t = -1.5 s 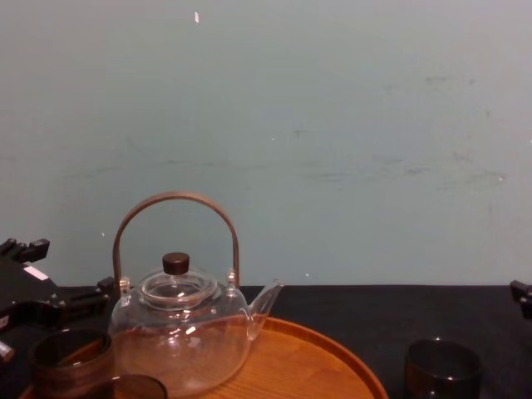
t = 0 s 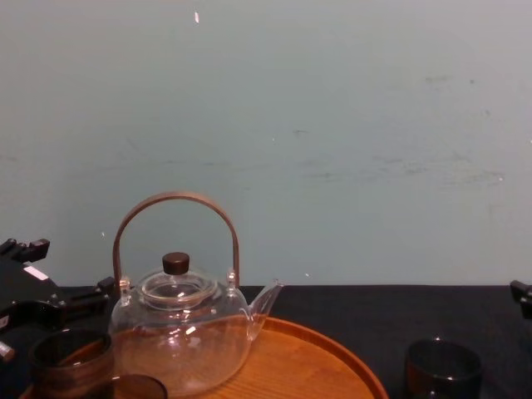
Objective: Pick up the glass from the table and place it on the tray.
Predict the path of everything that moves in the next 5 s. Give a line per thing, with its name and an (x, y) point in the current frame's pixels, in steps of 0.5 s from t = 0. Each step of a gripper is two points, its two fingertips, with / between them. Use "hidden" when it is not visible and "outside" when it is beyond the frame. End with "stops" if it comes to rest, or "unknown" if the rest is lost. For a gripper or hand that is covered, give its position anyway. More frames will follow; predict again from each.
right gripper: (515, 290)/(530, 259) outside outside outside (471, 397)/(522, 383) (467, 397)/(518, 390) outside outside outside outside outside

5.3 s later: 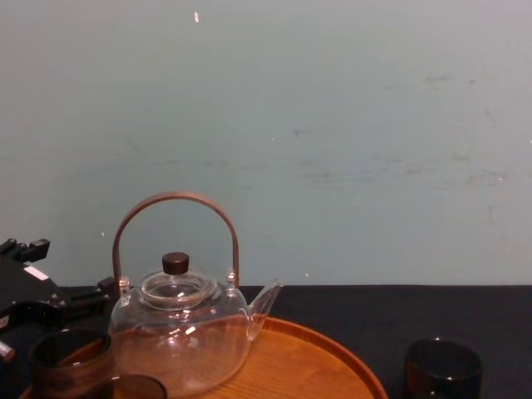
amber glass cup: hidden hidden hidden (318, 397) (272, 397) (266, 397) (265, 397) hidden hidden hidden hidden
right gripper: outside outside outside (286, 397)/(336, 390) (238, 397)/(288, 386) (232, 397)/(283, 397) (230, 397)/(281, 397) (221, 397)/(284, 397) (260, 391)/(323, 355) (335, 397)/(395, 347) (439, 393)/(493, 345)

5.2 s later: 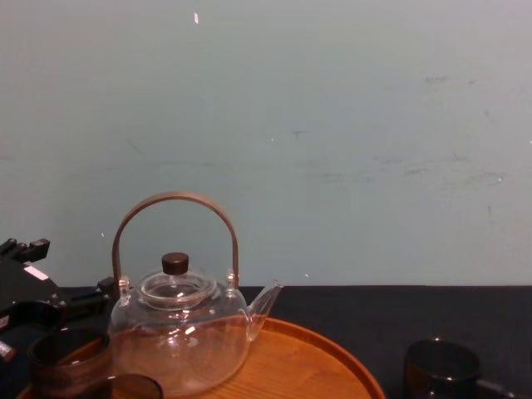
amber glass cup: (443, 376) (443, 376) (441, 376) (439, 376) (438, 376) (437, 376) (436, 377) (436, 375) (429, 358) (387, 349) (340, 352)
right gripper: (480, 391)/(530, 344) (456, 390)/(513, 360) (429, 396)/(483, 365) (418, 395)/(470, 365) (409, 392)/(460, 363) (401, 389)/(451, 362) (400, 388)/(449, 362) (399, 387)/(448, 360) (393, 364)/(441, 338) (352, 357)/(399, 326) (306, 363)/(352, 328)

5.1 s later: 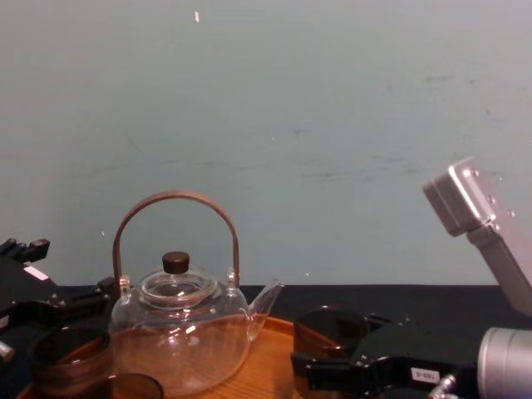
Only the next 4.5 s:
amber glass cup: (331, 353) (323, 363) (320, 371) (321, 372) stops
right gripper: (297, 364)/(343, 329) (289, 378)/(335, 340) (286, 389)/(333, 350) (286, 389)/(334, 349) (285, 386)/(336, 345) (287, 373)/(338, 334) (291, 335)/(343, 297) (332, 292)/(386, 254) (434, 292)/(490, 259) (484, 303)/(530, 270)

